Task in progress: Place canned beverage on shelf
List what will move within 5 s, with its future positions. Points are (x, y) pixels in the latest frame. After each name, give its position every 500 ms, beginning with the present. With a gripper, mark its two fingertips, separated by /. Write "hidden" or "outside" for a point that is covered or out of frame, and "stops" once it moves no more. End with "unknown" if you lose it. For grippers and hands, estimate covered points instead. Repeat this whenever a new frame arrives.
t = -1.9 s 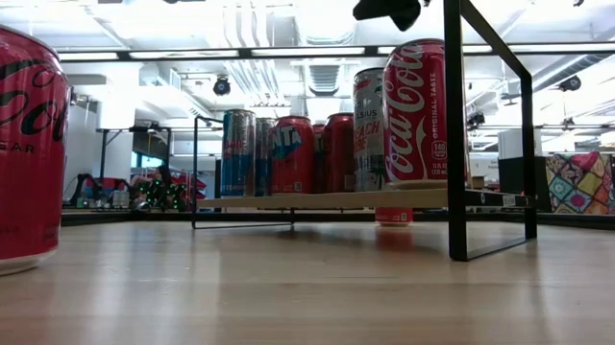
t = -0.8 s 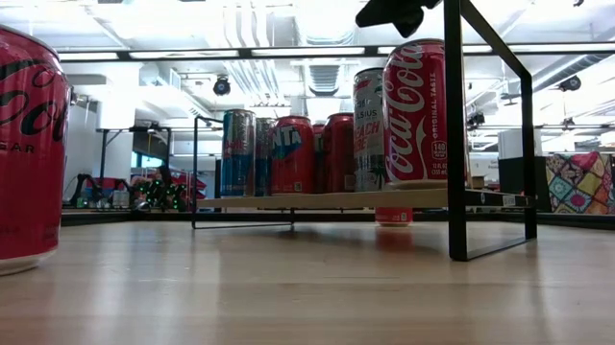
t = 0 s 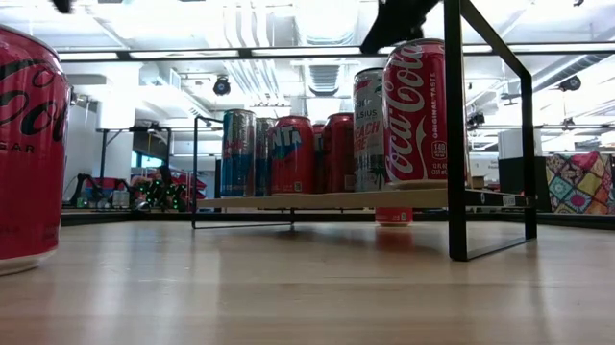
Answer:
robot's left gripper: (65, 14)/(65, 14) (173, 43)/(173, 43) (217, 61)/(217, 61) (228, 75)/(228, 75) (237, 82)/(237, 82) stops
robot's right gripper: (360, 54)/(360, 54) (358, 93)/(358, 93) (365, 103)/(365, 103) (373, 123)/(373, 123) (371, 121)/(371, 121) (383, 135)/(383, 135) (388, 140)/(388, 140) (387, 138)/(393, 145) (401, 147)/(405, 152) (412, 156)/(414, 162) (401, 174)/(403, 177)

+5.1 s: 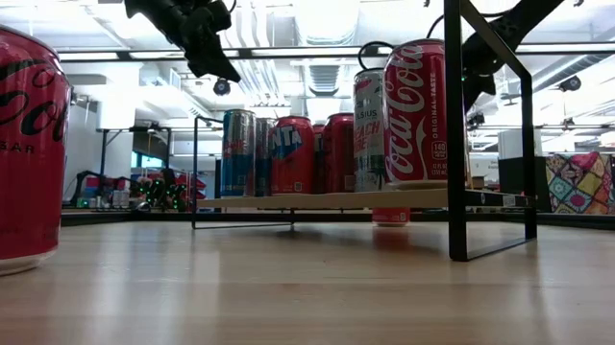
red Fanta can: (390, 193) (388, 193) (388, 193) hidden hidden (376, 73) (369, 48) (350, 19) (326, 15) (302, 31) (287, 62)
robot's left gripper: (236, 80)/(236, 80) (236, 80)/(236, 80) (236, 81)/(236, 81) (236, 81)/(236, 81) (239, 79)/(239, 79) (240, 57)/(240, 57) (231, 37)/(231, 37) (216, 3)/(216, 3) outside stops
robot's right gripper: (400, 177)/(402, 180) (384, 183)/(389, 184) (384, 189)/(391, 190) (385, 172)/(393, 174) (381, 125)/(391, 129) (378, 87)/(386, 93) (366, 39)/(372, 51) outside/(354, 15) outside/(328, 17) (302, 6)/(305, 31) (284, 46)/(289, 68)

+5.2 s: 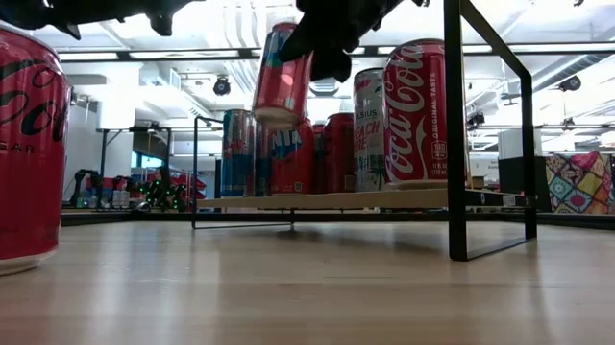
red Fanta can: (283, 77) (280, 70) (276, 72) (271, 101) (270, 113) (253, 108) (250, 108) (263, 121) (275, 133) (280, 140) (281, 142)
robot's right gripper: (280, 55)/(287, 79) (274, 47)/(284, 74) (271, 52)/(283, 79) (262, 85)/(277, 104) (265, 100)/(280, 113) (250, 104)/(268, 116) (237, 90)/(256, 104) (261, 122)/(278, 130) (265, 126)/(283, 133) (269, 136)/(287, 140) (269, 136)/(288, 141)

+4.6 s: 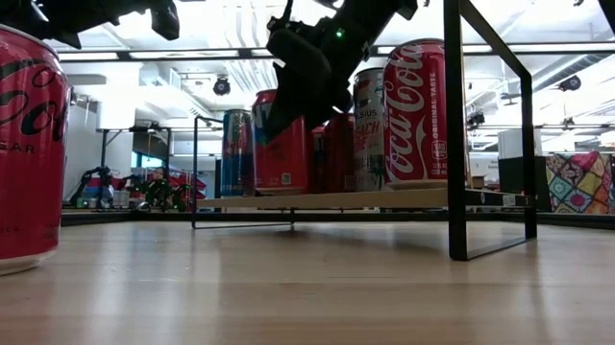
robot's right gripper: (269, 135)/(287, 140) (269, 136)/(288, 141) (268, 135)/(288, 141) (267, 134)/(289, 139) (269, 112)/(289, 119) (270, 63)/(288, 77) (301, 77)/(304, 84) (305, 103)/(305, 103) (295, 112)/(295, 112) (284, 118)/(284, 118) (273, 112)/(273, 112)

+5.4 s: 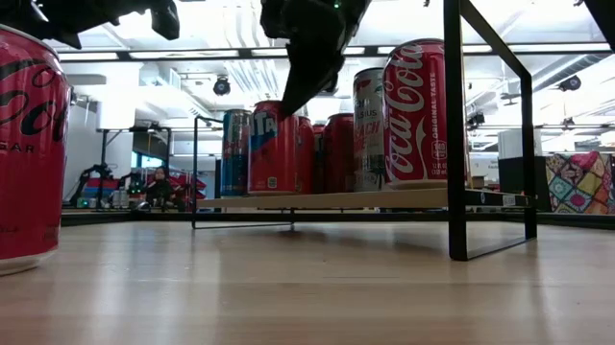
robot's right gripper: (285, 116)/(285, 116) (267, 121)/(267, 121) (273, 103)/(273, 103) (288, 110)/(288, 110) (295, 91)/(295, 91) (327, 75)/(327, 75) (333, 74)/(333, 74) (293, 59)/(293, 59) (286, 41)/(286, 41) (245, 58)/(245, 58) (231, 76)/(231, 76)

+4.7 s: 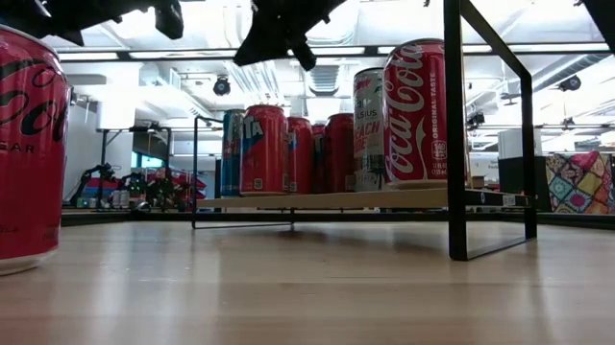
robot's right gripper: (236, 63)/(236, 63) (232, 94)/(232, 94) (236, 103)/(236, 103) (229, 113)/(229, 113) (229, 110)/(229, 110) (242, 58)/(242, 58) outside outside outside outside outside

